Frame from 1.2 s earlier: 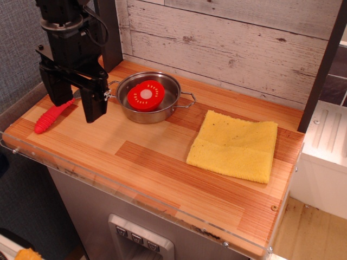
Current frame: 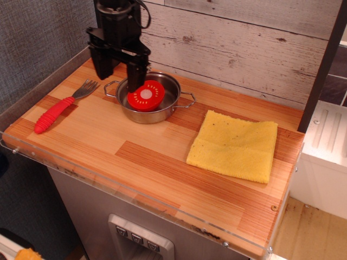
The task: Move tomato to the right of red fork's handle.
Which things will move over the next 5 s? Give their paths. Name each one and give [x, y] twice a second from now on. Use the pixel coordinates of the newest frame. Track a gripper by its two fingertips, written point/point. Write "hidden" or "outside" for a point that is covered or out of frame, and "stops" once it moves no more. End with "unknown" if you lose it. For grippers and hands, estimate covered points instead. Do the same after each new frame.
red toy tomato half: [146, 96] [146, 96] [146, 96] [147, 96] [151, 94] [150, 80] [148, 87] [102, 98] [76, 112] [72, 123] [67, 129]
black robot gripper: [107, 77]/[136, 89] [114, 85]/[142, 98] [122, 91]/[150, 102] [137, 95]/[163, 105] [142, 93]/[168, 103] [141, 79]/[170, 90] [138, 87]/[171, 100] [93, 96]/[125, 110] [66, 110]/[98, 123] [62, 120]/[93, 133] [57, 119]/[88, 132]

